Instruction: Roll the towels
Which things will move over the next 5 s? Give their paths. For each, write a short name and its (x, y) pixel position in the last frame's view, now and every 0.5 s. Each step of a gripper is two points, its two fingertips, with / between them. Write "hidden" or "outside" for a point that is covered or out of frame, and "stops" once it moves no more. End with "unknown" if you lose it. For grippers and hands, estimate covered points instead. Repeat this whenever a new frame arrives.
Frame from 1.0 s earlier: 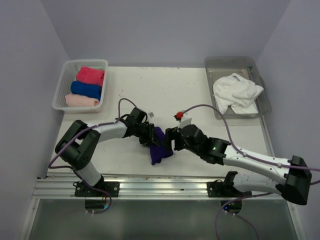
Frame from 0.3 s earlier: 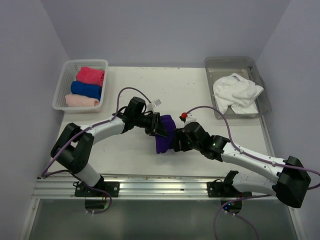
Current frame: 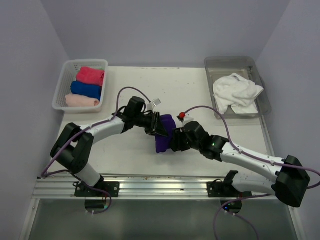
purple towel: (166, 134) (157, 137) (154, 140) stops
robot's left gripper: (167, 136)/(168, 136) (156, 141)/(159, 140) (148, 142)/(158, 140) (142, 133)/(150, 132) (138, 150)/(138, 150) (151, 154)/(151, 154) (152, 153)/(153, 153) (139, 151)/(143, 150) (136, 145)/(149, 141) (144, 145)/(157, 142) (148, 151)/(160, 148)
robot's right gripper: (168, 145)/(175, 143) (174, 145)/(183, 143) (174, 145)/(183, 143) (172, 143)/(175, 143) (168, 143)/(170, 143) (161, 147)/(163, 147) (161, 148)/(162, 147) (162, 151)/(164, 150) stops

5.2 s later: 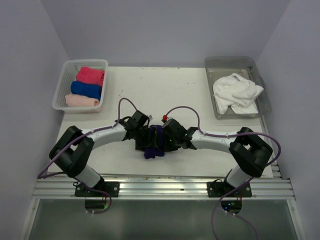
purple towel: (155, 142) (155, 134) (150, 118) (122, 101) (91, 88) (85, 85) (85, 89) (84, 91) stops
robot's left gripper: (149, 151)/(160, 149) (153, 147)/(158, 146) (151, 127)/(155, 126) (119, 107)/(122, 104) (92, 93)/(95, 88) (91, 92)/(92, 87) (89, 97)/(91, 89) (82, 97)/(86, 83) (73, 90)/(79, 75) (125, 90)/(140, 86) unknown
robot's right gripper: (163, 150)/(164, 149) (165, 148)/(168, 148) (173, 145)/(177, 145) (174, 147)/(179, 147) (175, 146)/(180, 145) (176, 146)/(181, 146) (176, 146)/(181, 145) (176, 146)/(180, 145) (176, 146)/(180, 145) (178, 138)/(191, 137) unknown

